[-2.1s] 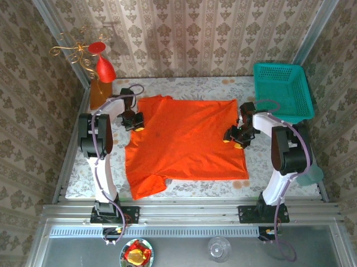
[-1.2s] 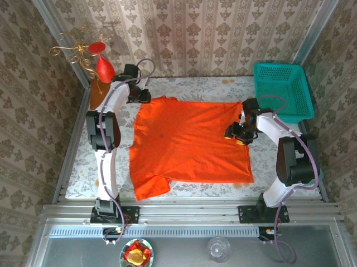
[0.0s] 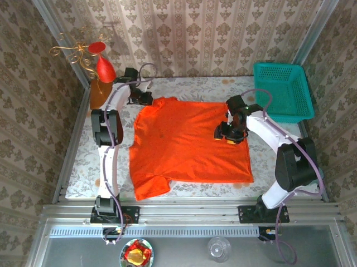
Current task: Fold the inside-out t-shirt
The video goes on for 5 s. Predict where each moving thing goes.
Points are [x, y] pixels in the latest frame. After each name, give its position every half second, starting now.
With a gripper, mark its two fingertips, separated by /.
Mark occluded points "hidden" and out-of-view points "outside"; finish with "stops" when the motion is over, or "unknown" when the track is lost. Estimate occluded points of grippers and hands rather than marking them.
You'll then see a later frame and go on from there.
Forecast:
orange t-shirt: [187, 145] [191, 151] stops
robot's left gripper: [151, 103]/[152, 103] [172, 135]/[175, 138] [164, 127]/[171, 129] [159, 133]/[166, 131] [165, 133]/[166, 133] [195, 141]/[195, 141] [193, 148]/[196, 150] [190, 147]/[195, 150] [191, 150]/[197, 155] [196, 147]/[203, 156] [196, 146]/[199, 151]
robot's right gripper: [217, 139]/[227, 141] [219, 145]/[229, 148] [216, 144]/[226, 146] [213, 144]/[224, 147] [213, 145]/[223, 147] [216, 143]/[226, 146] [211, 141]/[219, 144] [199, 134]/[207, 138] [199, 135]/[203, 137] stops

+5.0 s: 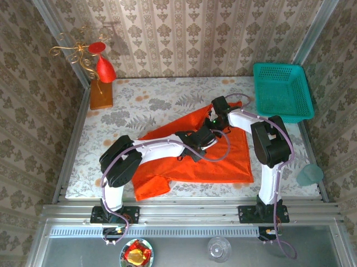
orange t-shirt: [192, 152] [192, 152] [192, 152] [192, 152] [192, 151] [192, 150] [191, 148] [189, 145] [187, 144] stops
robot's left gripper: [196, 146]/[199, 152] [189, 135]/[189, 135] [182, 131]/[190, 138] [196, 137]/[203, 143] [200, 138]/[206, 144] [202, 139]/[203, 141] [196, 134]/[196, 134] [141, 74]/[149, 78] [152, 98]/[159, 101] [150, 112]/[157, 113] [147, 111]/[154, 112]
robot's right gripper: [200, 135]/[202, 135] [196, 124]/[196, 124] [189, 117]/[190, 118] [212, 118]/[218, 122] [225, 129]/[232, 133] [228, 140]/[235, 144] [227, 153]/[233, 157] [227, 154]/[234, 158] [227, 153]/[234, 157] [224, 146]/[231, 150] [232, 151]/[239, 155]

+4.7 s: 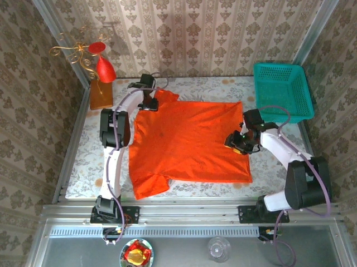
robot's left gripper: [148, 109]/[155, 110] [146, 109]/[154, 109] [147, 136]/[155, 136] [148, 145]/[156, 144] [147, 145]/[155, 144] [147, 145]/[155, 144] [146, 144]/[155, 144] [137, 167]/[146, 165] [134, 189]/[143, 187] [132, 197]/[138, 195] [137, 195]/[137, 195]
robot's right gripper: [227, 145]/[234, 149] [235, 158]/[243, 161] [248, 176]/[253, 180] [247, 176]/[252, 181] [249, 178]/[252, 182] [249, 179]/[253, 185] [249, 181]/[250, 183] stops

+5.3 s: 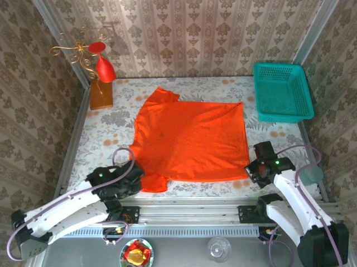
orange t-shirt: [187, 143] [187, 142] [188, 138] [188, 134] [189, 132] [189, 132] [189, 132] [189, 132] [189, 134] stops
robot's left gripper: [136, 187]/[136, 187] [136, 177]/[136, 177] [143, 150]/[143, 150] [143, 137]/[143, 137] [144, 132]/[144, 132] [147, 129]/[149, 129] [150, 126]/[152, 126] [144, 145]/[145, 145] [138, 157]/[139, 157] [137, 154]/[138, 154] [140, 141]/[143, 140]
robot's right gripper: [251, 176]/[251, 176] [252, 172]/[252, 172] [247, 157]/[247, 157] [251, 152]/[251, 152] [251, 151]/[251, 151] [248, 144]/[253, 147] [240, 147]/[246, 150] [219, 154]/[224, 157] [223, 155]/[229, 159] [211, 152]/[217, 154] [170, 148]/[178, 147]

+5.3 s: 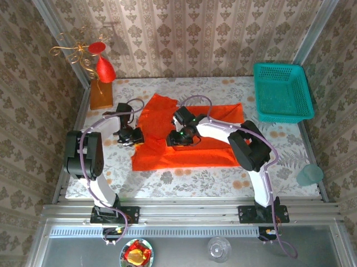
robot's left gripper: [140, 144]/[142, 143] [139, 141]/[143, 140] [146, 134]/[151, 132] [147, 136]/[153, 135] [149, 139]/[154, 138] [147, 134]/[152, 134] [151, 136]/[152, 136] [151, 128]/[151, 128] [153, 126]/[153, 126] [155, 126]/[156, 126] [152, 125]/[157, 125]
robot's right gripper: [170, 145]/[177, 144] [174, 143]/[180, 143] [171, 143]/[177, 144] [172, 143]/[174, 144] [173, 143]/[173, 144] [173, 144]/[174, 144] [171, 144]/[172, 144] [172, 141]/[172, 141] [174, 139]/[175, 139] [176, 138]/[176, 138] [177, 137]/[183, 137]

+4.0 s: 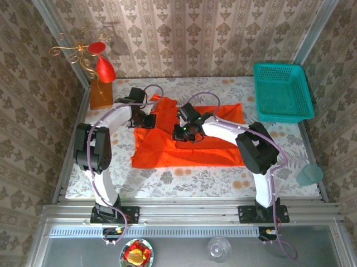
robot's left gripper: [153, 126]/[153, 126] [155, 126]/[155, 126] [153, 125]/[158, 125] [154, 156]/[155, 156] [153, 163]/[153, 163] stops
robot's right gripper: [174, 139]/[174, 139] [176, 138]/[176, 138] [177, 137]/[182, 137] [185, 147]/[190, 145] [182, 150]/[186, 147] [183, 152]/[186, 149] [187, 149]/[187, 149] [188, 146]/[188, 145] [205, 144]/[208, 141] [209, 148]/[212, 146] [212, 149]/[212, 149]

